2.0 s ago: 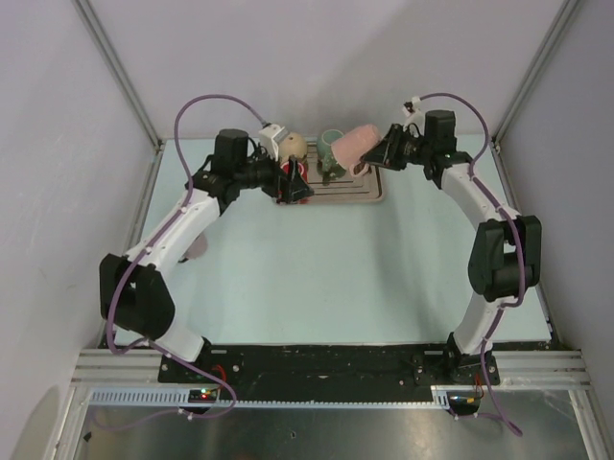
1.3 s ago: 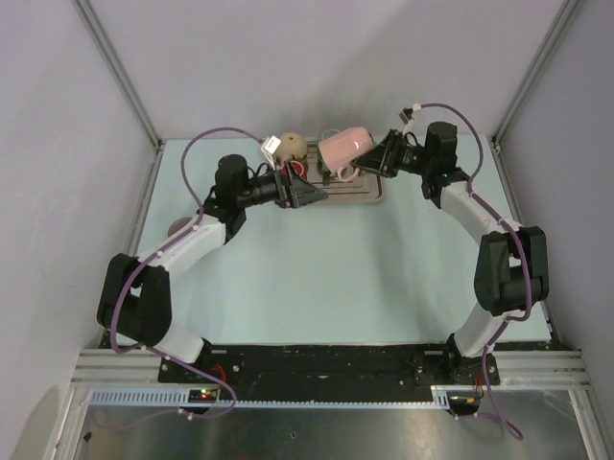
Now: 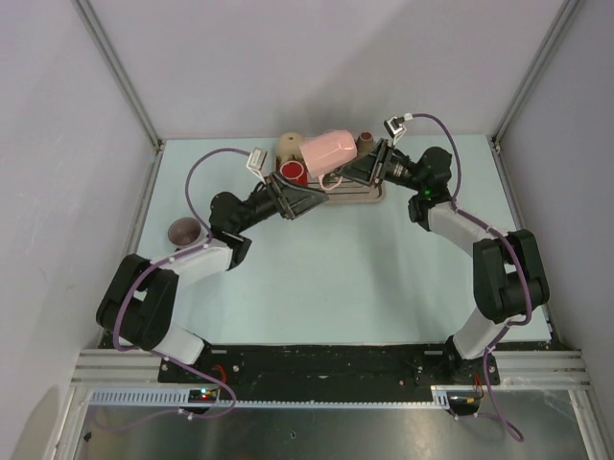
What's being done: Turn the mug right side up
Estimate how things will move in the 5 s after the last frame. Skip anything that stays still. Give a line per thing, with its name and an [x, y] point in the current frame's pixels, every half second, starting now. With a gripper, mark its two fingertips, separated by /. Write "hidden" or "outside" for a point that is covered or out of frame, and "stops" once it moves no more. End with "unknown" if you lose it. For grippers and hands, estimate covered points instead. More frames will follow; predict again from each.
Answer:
pink mug: [328, 155] [320, 162] [318, 165] [314, 166] [313, 167] [312, 168] [311, 170] [309, 171] [307, 172] [305, 173] [298, 171]
robot's left gripper: [325, 193]/[328, 195] [324, 194]/[327, 196] [318, 193]/[321, 195] [315, 194]/[317, 195] [310, 193]/[312, 194] [307, 192]/[310, 192] [304, 192]/[306, 192] [302, 191]/[303, 191] [300, 192]/[301, 192] [296, 191]/[297, 191] [291, 188]/[292, 188]
robot's right gripper: [335, 170]/[335, 170] [329, 177]/[329, 177] [326, 180]/[326, 180] [321, 183]/[321, 183] [318, 186]/[318, 186] [315, 187]/[315, 187] [312, 190]/[312, 190] [309, 193]/[309, 192] [307, 194]/[307, 194] [305, 202]/[305, 201] [306, 207]/[305, 204]

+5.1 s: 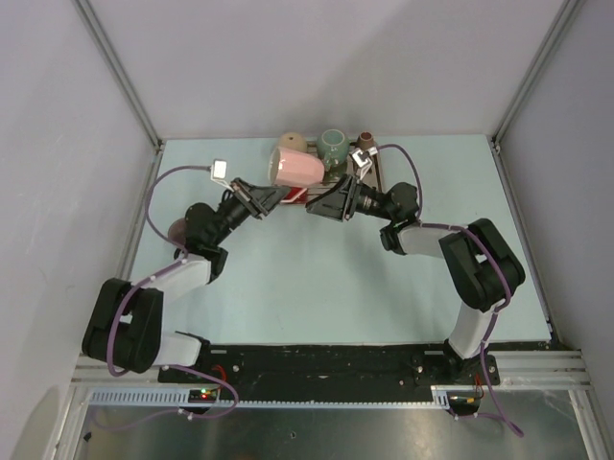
pink mug: [296, 171] [280, 171] [271, 178] [264, 185] [253, 203] [245, 213] [240, 217] [238, 218] [238, 221] [239, 225] [238, 228]
robot's left gripper: [287, 186]/[288, 186] [269, 186]/[271, 186] [263, 193]/[266, 194] [256, 197]/[260, 198] [245, 220]/[248, 221] [236, 225]/[240, 226] [234, 230]/[237, 230] [231, 228]/[235, 229] [231, 229]/[235, 229] [232, 236]/[235, 236] [231, 237]/[235, 238]
robot's right gripper: [307, 207]/[306, 203] [317, 202]/[321, 197] [343, 189]/[354, 178] [364, 192]/[380, 182] [368, 191]/[386, 181] stops

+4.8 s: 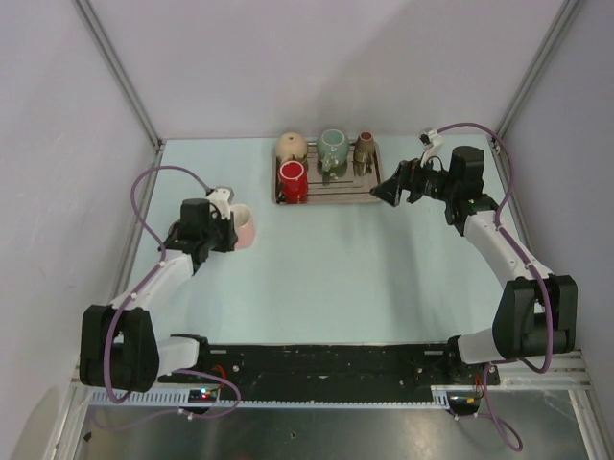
robot's left gripper: [232, 237]/[235, 238] [230, 239]/[234, 240] [230, 241]/[233, 241] [231, 241]/[234, 242] [228, 239]/[235, 241] [226, 238]/[236, 240] [224, 240]/[234, 242] [225, 245]/[235, 247] [218, 238]/[242, 244] [204, 226]/[235, 232] [206, 222]/[237, 230]
robot's right gripper: [371, 190]/[389, 182] [372, 190]/[390, 181] [373, 190]/[390, 182] [373, 189]/[391, 181] [373, 189]/[391, 181] [373, 189]/[391, 181] [373, 189]/[391, 181] [373, 189]/[391, 181] [369, 190]/[387, 182] [337, 189]/[361, 179] [343, 170]/[369, 162]

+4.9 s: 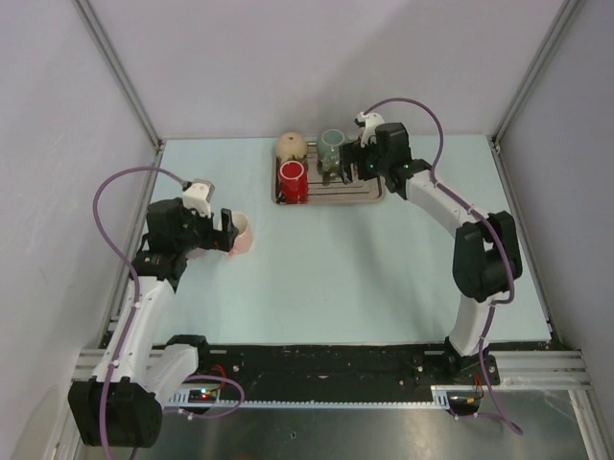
robot's right gripper: [340, 172]/[366, 164] [358, 157]/[382, 149] [352, 162]/[378, 153] [300, 161]/[328, 148] [276, 172]/[302, 157] [280, 175]/[305, 161] [282, 179]/[306, 164] [286, 186]/[310, 172] [301, 198]/[325, 185] [306, 191]/[322, 184] [296, 185]/[314, 179]

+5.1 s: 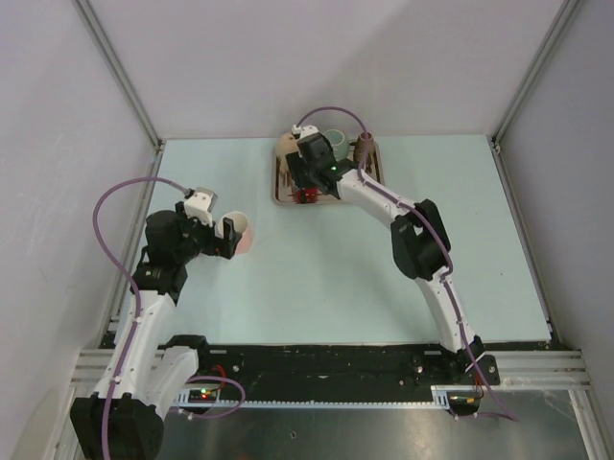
red mug: [305, 179] [305, 179] [305, 179] [306, 179] [306, 179] [306, 178] [307, 177] [308, 176] [316, 179] [320, 181] [332, 184]
robot's right gripper: [296, 182]/[314, 177] [300, 188]/[317, 183] [301, 187]/[314, 184] [306, 186]/[313, 184] [309, 185]/[316, 183] [312, 183]/[315, 182] [312, 182]/[315, 181] [316, 180]/[318, 179] [317, 172]/[319, 172] [319, 177]/[321, 177] [333, 185]/[335, 185]

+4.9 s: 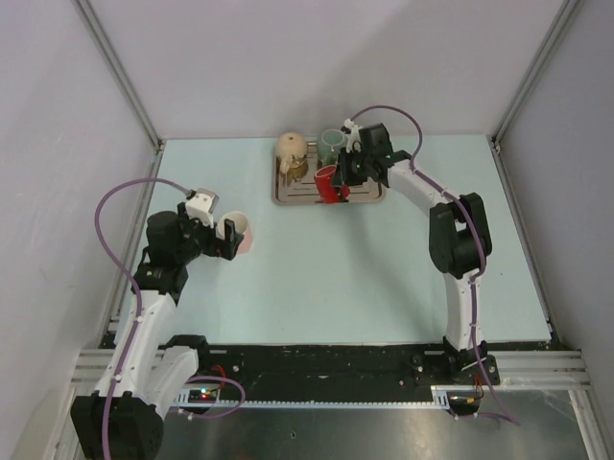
red mug: [331, 184] [339, 182] [354, 181] [359, 179] [359, 179] [359, 179] [358, 179] [356, 178] [353, 174] [351, 156] [355, 150]
robot's left gripper: [212, 224]/[241, 235] [212, 224]/[242, 235] [213, 224]/[242, 235] [213, 224]/[242, 235] [212, 223]/[241, 234] [212, 223]/[242, 234] [212, 223]/[242, 234] [213, 223]/[242, 235] [218, 224]/[246, 236] [235, 206]/[260, 222] [273, 191]/[294, 206]
robot's right gripper: [332, 185]/[334, 184] [339, 189]/[341, 188] [353, 190]/[355, 190] [360, 193]/[372, 193] [356, 183]/[370, 181] [360, 190]/[372, 188] [362, 186]/[369, 185] [364, 185]/[366, 184] [362, 184]/[364, 183] [361, 167]/[363, 167] [370, 160]/[372, 160]

